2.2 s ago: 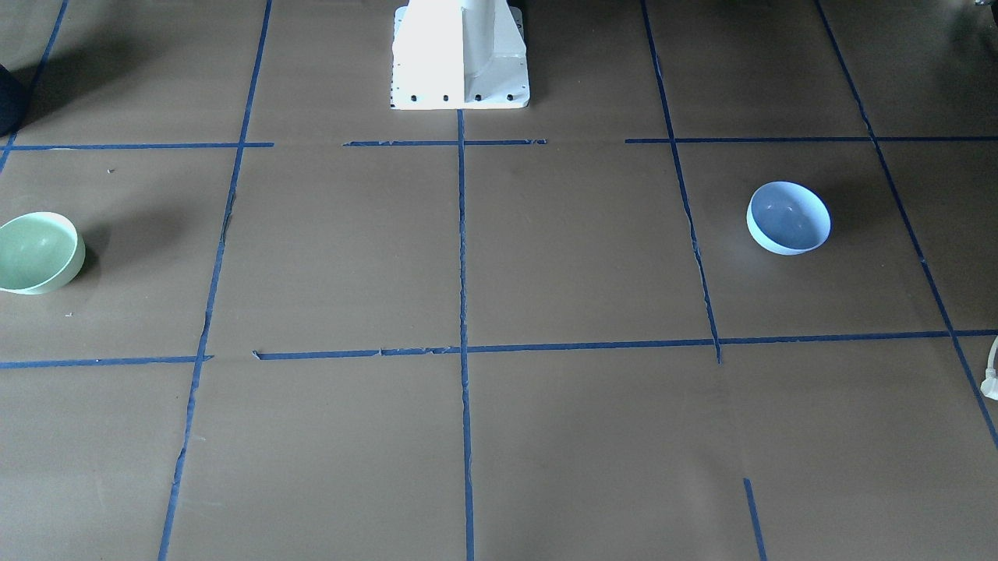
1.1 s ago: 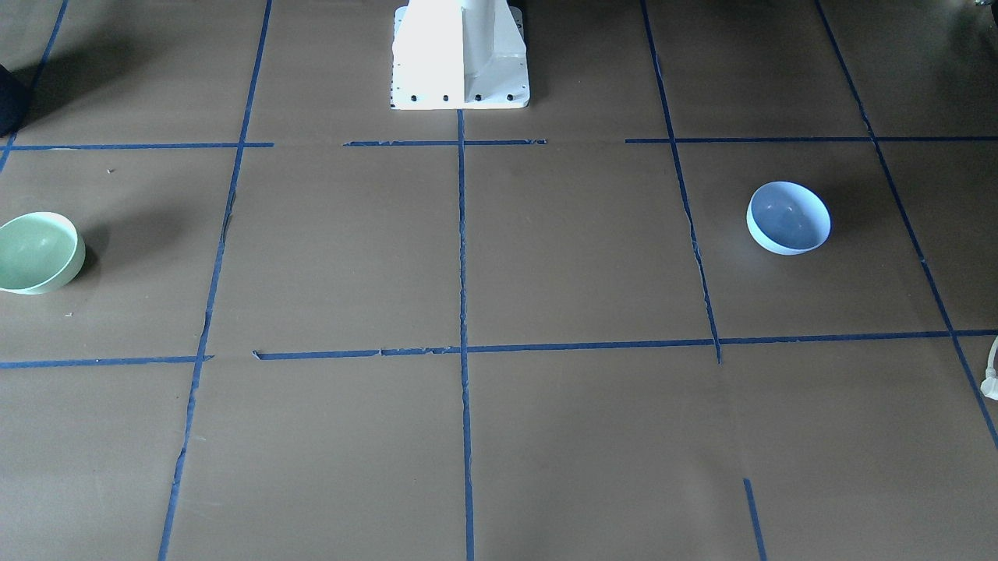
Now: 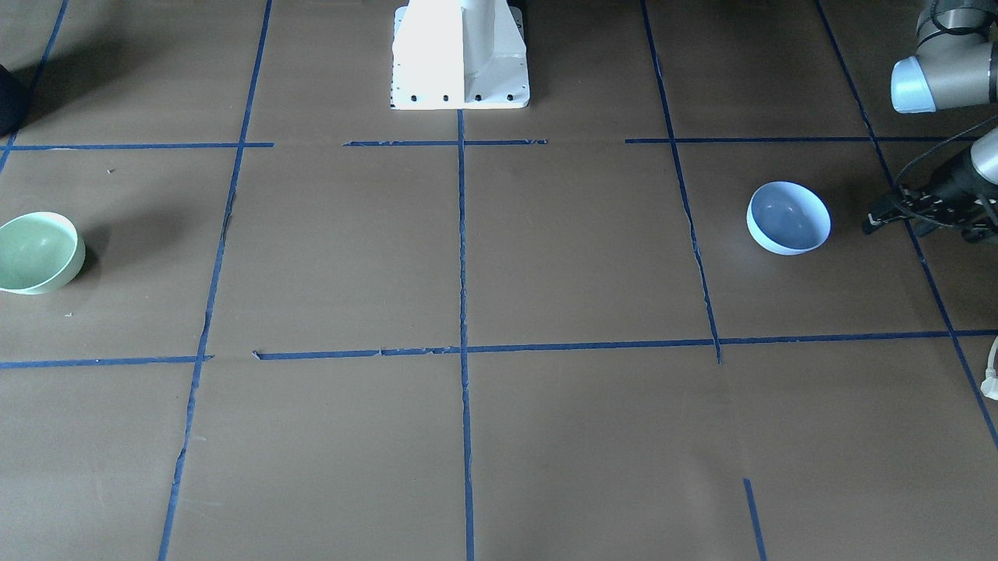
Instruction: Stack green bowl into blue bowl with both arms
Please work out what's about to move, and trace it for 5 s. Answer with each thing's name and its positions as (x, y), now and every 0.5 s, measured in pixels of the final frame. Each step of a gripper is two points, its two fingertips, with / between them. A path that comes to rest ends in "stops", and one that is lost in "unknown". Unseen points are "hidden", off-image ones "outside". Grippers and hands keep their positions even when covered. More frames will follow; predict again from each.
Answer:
blue bowl: (788, 218) (778, 218) (757, 218) (630, 222) (515, 222) (462, 212) stops
green bowl: (36, 252) (36, 252) (36, 252) (36, 252) (36, 252) (36, 252) (36, 252) (36, 252) (36, 252) (36, 252) (75, 233)
robot's left gripper: (916, 234)/(867, 231) (832, 227)/(790, 227) (800, 230)/(789, 230) (724, 245)/(722, 245) (538, 226)/(536, 226) (498, 218)/(496, 218) (500, 219)/(494, 219) (528, 223)/(482, 220) (536, 223)/(488, 219) (542, 224)/(494, 219) (544, 222)/(496, 217)
robot's right gripper: outside outside outside outside outside outside outside outside outside (33, 259)/outside (32, 263)/(26, 264)

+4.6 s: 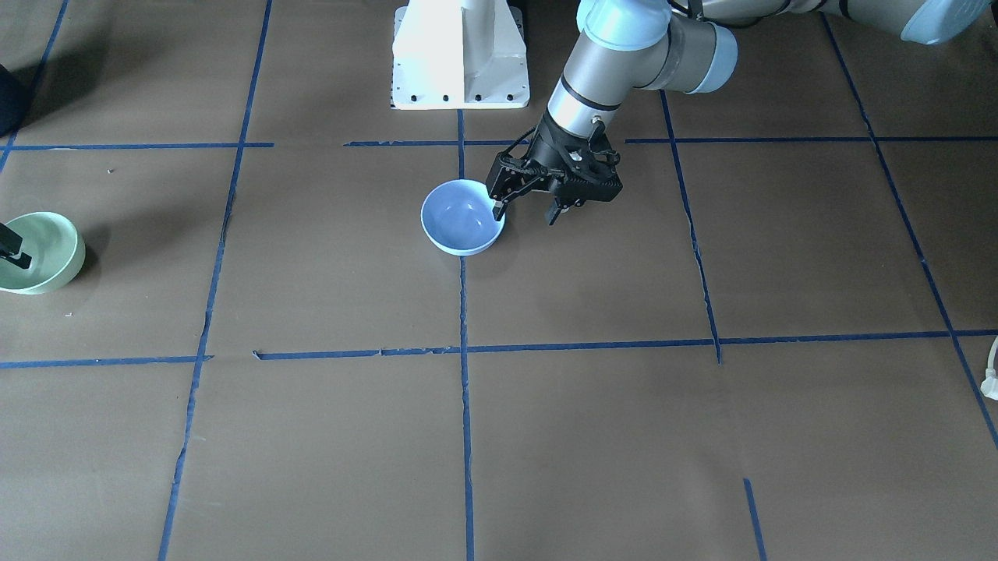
green bowl: (36, 252) (90, 226) (152, 200) (297, 191) (442, 182) (458, 194) (461, 209) stops
robot's left gripper: (544, 224)/(495, 219) (545, 220)/(496, 214) (557, 203)/(506, 192) (578, 197)/(526, 185) (583, 199)/(531, 188) (584, 199)/(532, 188) (585, 199)/(532, 188) (591, 203)/(539, 193) (688, 222)/(637, 213) (876, 237)/(820, 225) outside
robot's right gripper: (35, 261)/outside (39, 258)/(36, 259) (134, 218)/(132, 219) (339, 201)/(337, 202) (423, 195)/(420, 195) (438, 203)/(435, 203) (431, 212)/(424, 212) (423, 199)/(382, 205) (253, 227)/(204, 233) outside outside

